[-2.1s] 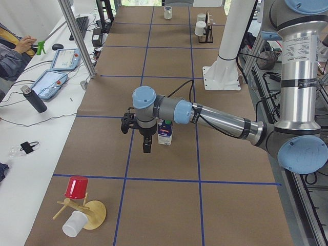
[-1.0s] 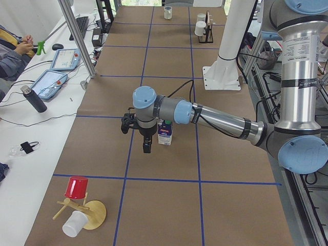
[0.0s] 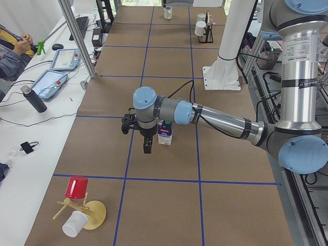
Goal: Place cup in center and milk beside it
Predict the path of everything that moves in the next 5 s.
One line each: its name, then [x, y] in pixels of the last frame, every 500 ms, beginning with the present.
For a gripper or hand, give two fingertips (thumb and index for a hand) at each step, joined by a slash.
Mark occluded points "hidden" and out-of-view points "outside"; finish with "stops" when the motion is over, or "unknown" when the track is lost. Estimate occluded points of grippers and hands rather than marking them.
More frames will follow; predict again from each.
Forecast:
white mug: [168, 13] [168, 13] [168, 13] [168, 13] [168, 13] [168, 12] [166, 12] [161, 17] [150, 28] [142, 39] [141, 50]
hand in image (person's right, nearer the camera) on the left: [24, 40]/[29, 43] [24, 40]/[29, 42] [24, 40]/[29, 42] [23, 39]/[28, 42] [23, 39]/[28, 41] [22, 38]/[28, 40] [22, 38]/[27, 40] [21, 38]/[27, 40] [19, 38]/[25, 40] stops
robot's right gripper: [165, 8]/[164, 4] [166, 9]/[165, 5] [167, 9]/[166, 5] [168, 9]/[167, 5] [169, 10]/[168, 6] [170, 11]/[169, 8] [169, 10]/[168, 10] [160, 7]/[160, 6] [146, 15]/[146, 15] [140, 39]/[140, 39] [140, 57]/[140, 57]

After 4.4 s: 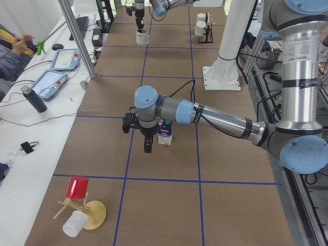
white mug: [142, 37] [141, 47] [141, 58] [140, 68] stops
robot's left gripper: [149, 151]/[152, 135] [149, 151]/[152, 135] [149, 150]/[151, 134] [148, 149]/[150, 133] [148, 149]/[150, 133] [147, 148]/[150, 132] [148, 132]/[149, 117] [151, 123]/[152, 109] [152, 124]/[153, 109] [155, 123]/[156, 109] [161, 126]/[162, 112]
robot's right gripper: [140, 33]/[140, 33] [140, 55]/[140, 54] [140, 62]/[140, 62] [138, 65]/[138, 65] [139, 66]/[139, 66] [138, 67]/[137, 63] [135, 51]/[134, 47] [147, 26]/[147, 23] [158, 8]/[157, 3] [161, 4]/[160, 0] [162, 4]/[161, 0]

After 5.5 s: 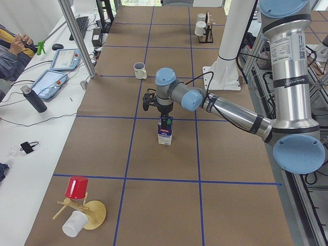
blue and white milk carton: [165, 131] [165, 131] [165, 131] [165, 131] [165, 130] [165, 130] [157, 118] [146, 100] [136, 85] [128, 73] [131, 73]
hand in image (person's right, nearer the camera) on the left: [17, 38]/[22, 37] [20, 39]/[26, 39] [20, 39]/[26, 40] [20, 39]/[26, 40] [21, 39]/[27, 40] [22, 39]/[28, 40] stops
robot's left gripper: [164, 128]/[165, 115] [164, 129]/[165, 116] [162, 131]/[163, 118] [161, 131]/[162, 118] [161, 131]/[162, 119] [161, 129]/[162, 120] [157, 120]/[158, 112] [137, 89]/[137, 82] [124, 73]/[124, 67] [125, 70]/[125, 64] [129, 68]/[128, 63]

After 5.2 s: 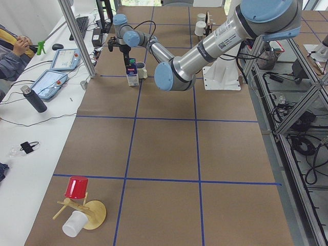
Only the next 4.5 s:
hand in image (person's right, nearer the camera) on the left: [23, 40]/[28, 43] [29, 42]/[35, 44] [36, 43]/[41, 45] [49, 43]/[56, 46] [55, 43]/[63, 46] stops
hand in image (person's left, farther from the camera) on the right: [27, 38]/[31, 43] [25, 38]/[31, 42] [24, 38]/[30, 42] [22, 38]/[27, 43] [20, 38]/[24, 43] [19, 37]/[23, 42] [18, 37]/[22, 41] stops
robot's left gripper: [128, 68]/[128, 61] [125, 70]/[125, 61] [132, 85]/[134, 75] [135, 115]/[140, 103] [145, 142]/[150, 127] [152, 146]/[155, 131] [151, 143]/[154, 128] [150, 139]/[153, 124] [152, 141]/[155, 125] [152, 141]/[155, 125]

